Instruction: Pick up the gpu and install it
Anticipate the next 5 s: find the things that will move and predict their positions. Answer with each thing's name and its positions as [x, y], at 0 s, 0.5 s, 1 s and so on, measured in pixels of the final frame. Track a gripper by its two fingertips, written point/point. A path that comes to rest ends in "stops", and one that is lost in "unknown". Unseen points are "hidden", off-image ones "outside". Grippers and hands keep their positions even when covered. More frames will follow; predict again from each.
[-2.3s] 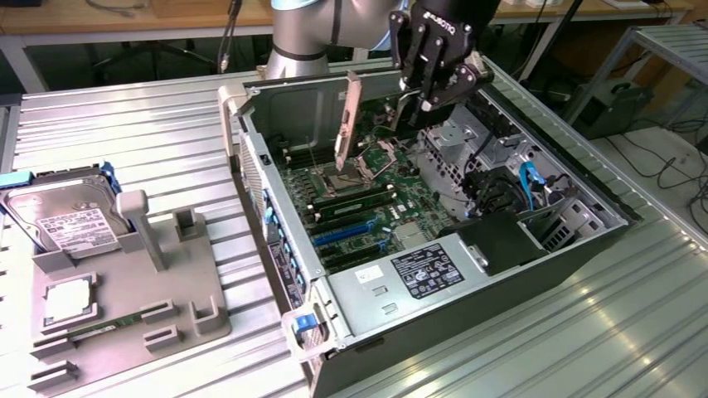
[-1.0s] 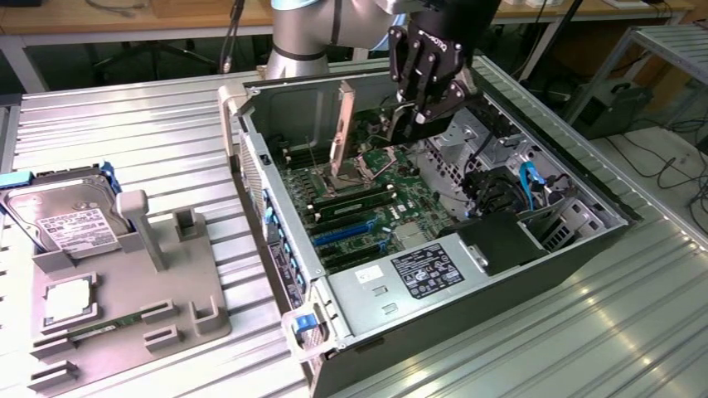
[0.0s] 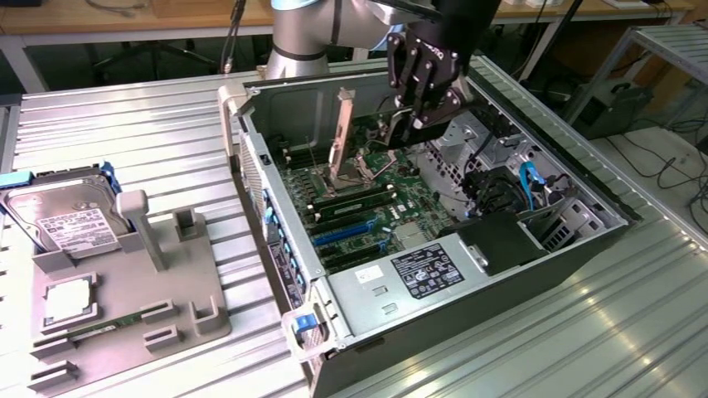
graphics card with metal bracket: [389, 133] [389, 134] [388, 135] [388, 136] [387, 138] [385, 139] [384, 141] [383, 143] [382, 145] stops
gripper: [402, 128]/[409, 137] [401, 129]/[409, 138] [400, 130]/[408, 140] [400, 131]/[407, 141] [399, 133]/[407, 142] [398, 134]/[405, 144] [397, 135]/[404, 145] [396, 137]/[403, 146] [395, 139]/[402, 148] stops

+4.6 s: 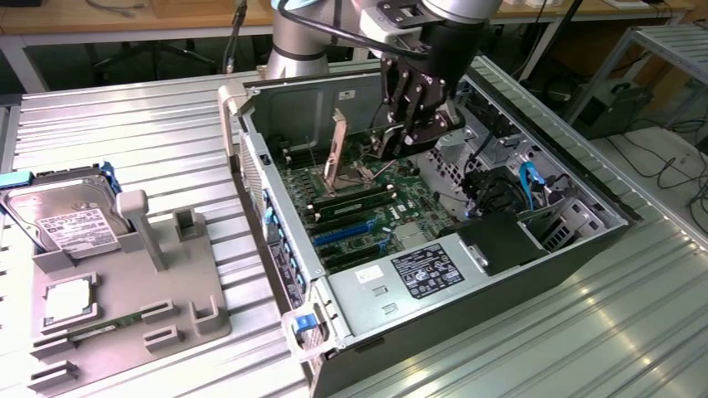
graphics card with metal bracket: [381, 148] [380, 150] [379, 152] [378, 154] [377, 156] [377, 159] [376, 160] [375, 160] [370, 166] [367, 171] [364, 176]
gripper: [394, 142]/[401, 151] [393, 144]/[400, 153] [392, 146]/[399, 155] [391, 147]/[397, 156] [389, 150]/[396, 160] [389, 151]/[395, 161] [389, 153]/[396, 162] [388, 153]/[395, 163] [384, 156]/[390, 166] [380, 162]/[387, 171] [378, 167]/[384, 177]

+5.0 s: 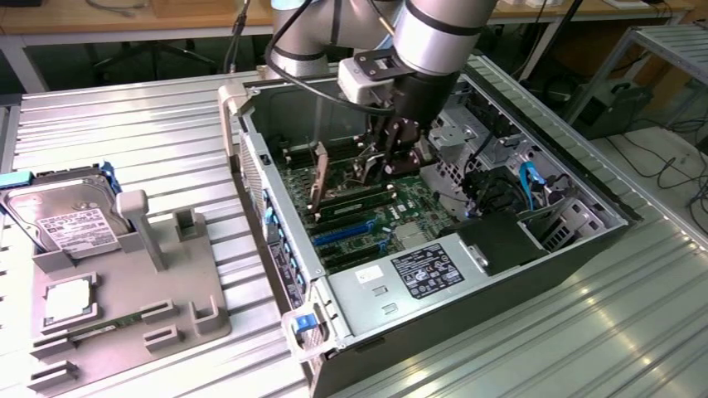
graphics card with metal bracket: [364, 176] [362, 180] [362, 182] [360, 185] [356, 190] [353, 195] [351, 200] [349, 204] [347, 208] [345, 212] [342, 215]
gripper: [378, 167]/[384, 177] [376, 172]/[382, 181] [376, 176]/[382, 185] [375, 177]/[381, 186] [370, 182]/[375, 191] [367, 187]/[373, 196] [364, 192]/[369, 201] [361, 194]/[366, 204] [362, 200]/[367, 209] [359, 204]/[364, 214] [356, 208]/[361, 217]

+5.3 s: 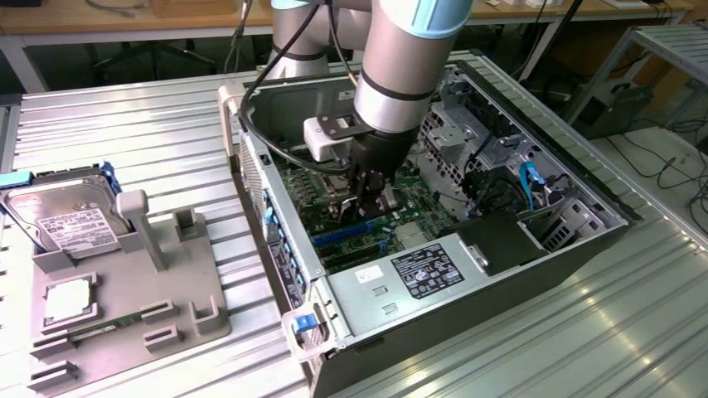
gripper: [354, 209]/[359, 218] [355, 209]/[360, 218] [355, 210]/[360, 220] [354, 211]/[359, 221] [353, 211]/[358, 221] [352, 213]/[357, 222] [351, 214]/[356, 223] [350, 215]/[355, 224] [349, 216]/[353, 226] stops

